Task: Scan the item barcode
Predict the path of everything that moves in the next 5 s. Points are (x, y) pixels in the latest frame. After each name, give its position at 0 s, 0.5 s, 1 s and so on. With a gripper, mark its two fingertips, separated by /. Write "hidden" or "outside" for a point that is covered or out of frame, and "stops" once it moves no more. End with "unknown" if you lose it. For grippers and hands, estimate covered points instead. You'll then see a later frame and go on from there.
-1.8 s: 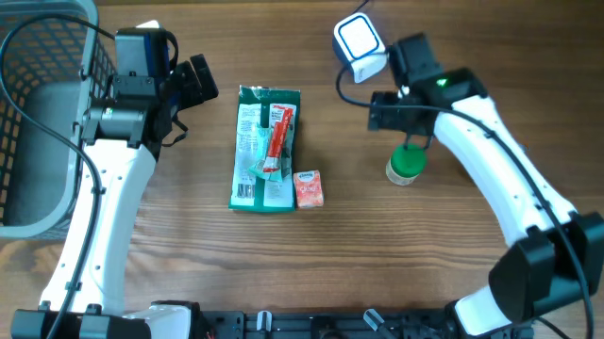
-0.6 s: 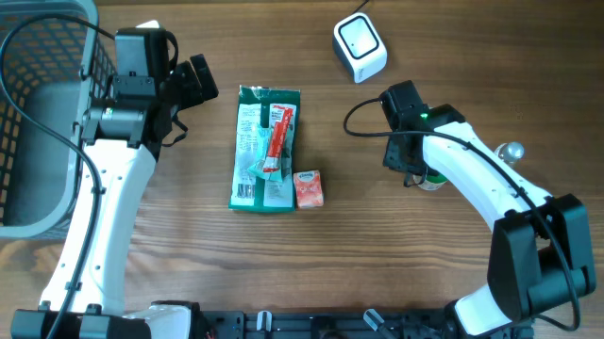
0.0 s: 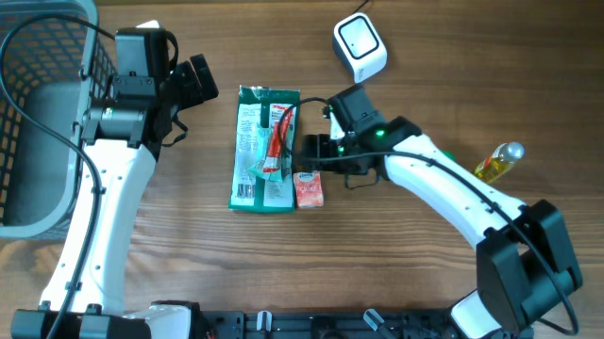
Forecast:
small red tissue pack: (309, 189) (309, 189) (309, 189) (309, 189) (309, 189) (309, 189) (309, 189) (309, 189) (310, 186) (313, 179) (316, 172)
robot's right gripper: (295, 160)/(334, 162) (283, 163)/(321, 162) (284, 164)/(320, 163) (288, 172)/(320, 172) (288, 172)/(320, 172) (291, 173)/(324, 173) (305, 177)/(331, 177) (311, 183)/(329, 182) (314, 185)/(327, 185) (315, 187)/(316, 187) (324, 169)/(325, 169)

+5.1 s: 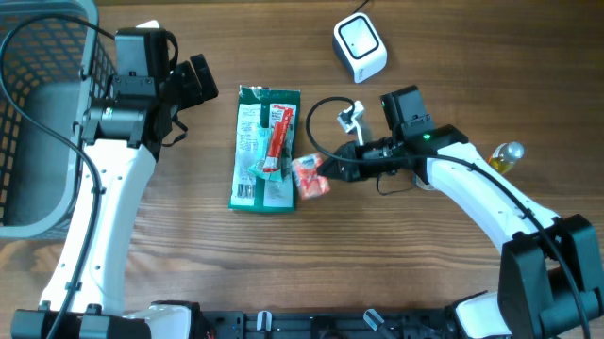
small red tissue pack: (311, 176) (308, 189) (306, 199) (306, 199) (306, 200) (306, 200) (306, 200) (306, 200) (306, 200) (310, 193) (341, 140)
robot's right gripper: (318, 173)/(318, 172) (312, 188)/(312, 188) (314, 191)/(314, 191) (314, 192)/(314, 192) (314, 192)/(314, 192) (314, 192)/(314, 192) (314, 192)/(314, 192) (314, 192)/(314, 192) (314, 192)/(314, 192) (318, 192)/(318, 192) (353, 131)/(354, 131)

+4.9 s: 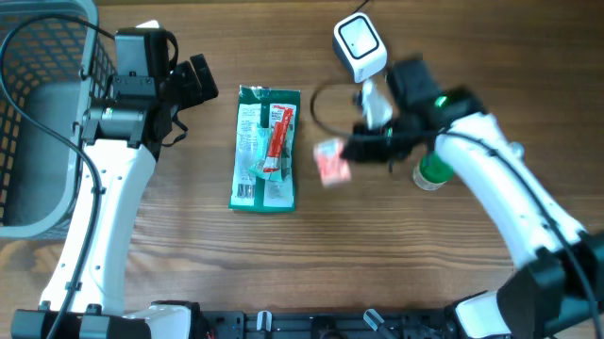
small red tissue pack: (332, 162) (378, 54) hidden hidden hidden hidden hidden (469, 135) (449, 156) (456, 160) (465, 161)
robot's right gripper: (343, 156)/(344, 156) (392, 47)/(393, 47) (385, 30)/(385, 30) (360, 23)/(360, 23) (363, 29)/(363, 29) (363, 37)/(364, 37) (436, 27)/(437, 27) (476, 122)/(476, 122) (455, 148)/(455, 148) (458, 153)/(459, 153) (471, 143)/(487, 142)

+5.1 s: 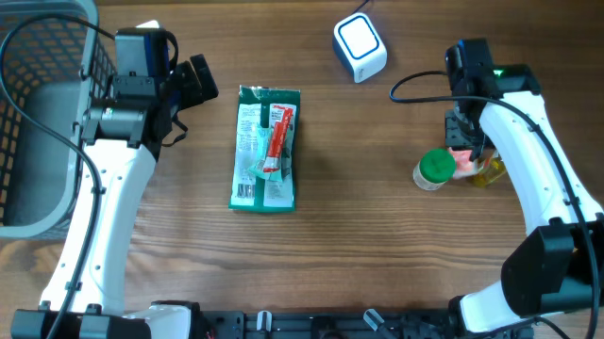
robot's right gripper: (468, 142)/(489, 141) (402, 128)/(418, 130) (284, 119)/(325, 127) (267, 139)/(287, 143) (268, 154)/(280, 156) (268, 158)/(278, 160) (268, 164)/(276, 166) (271, 168)/(279, 169) (272, 169)/(280, 170) (276, 168)/(278, 169) (279, 171)/(280, 171)

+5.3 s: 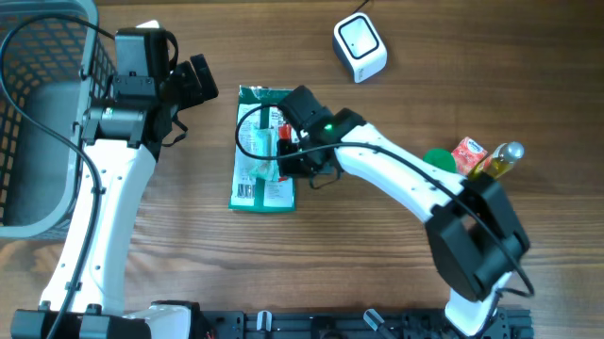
red stick sachet: (285, 148) (285, 155) (285, 159) (285, 159) (285, 159) (282, 161) (279, 163) stops
robot's left gripper: (154, 87)/(204, 71) (154, 87)/(204, 71) (154, 87)/(204, 71) (154, 87)/(204, 71) (154, 87)/(204, 71) (154, 87)/(204, 71) (185, 105)/(231, 91) (196, 121)/(239, 108) (212, 133)/(250, 123) (224, 137)/(260, 128) (225, 139)/(260, 130)
robot's right gripper: (286, 170)/(286, 170) (292, 179)/(293, 179) (294, 182)/(294, 181) (294, 182)/(294, 181) (294, 182)/(294, 181) (294, 182)/(295, 182) (289, 186)/(289, 186) stops

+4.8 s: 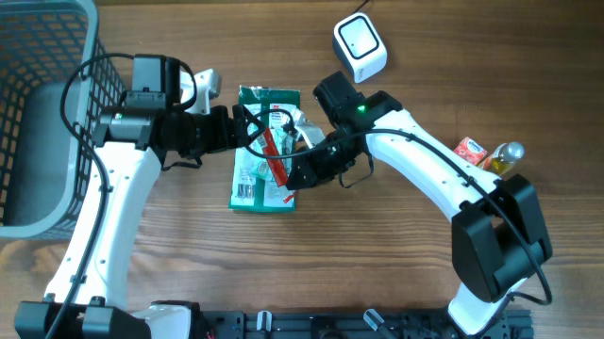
red stick sachet: (275, 163) (275, 161) (273, 156) (267, 147) (261, 138) (260, 135) (257, 133) (252, 127) stops
robot's left gripper: (224, 138)/(260, 129) (226, 139)/(260, 131) (238, 134)/(267, 126) (249, 127)/(270, 122) (259, 125)/(267, 123) (264, 124)/(264, 124) (266, 121)/(267, 121) (258, 115)/(258, 115) stops
robot's right gripper: (289, 186)/(289, 186) (289, 186)/(289, 186) (287, 175)/(287, 175) (279, 168)/(279, 167) (277, 165)/(277, 165) (277, 163)/(277, 163) (274, 161)/(276, 157) (273, 160)/(274, 157) (267, 163)/(267, 158) (263, 167)/(263, 163) (268, 160)/(268, 155)

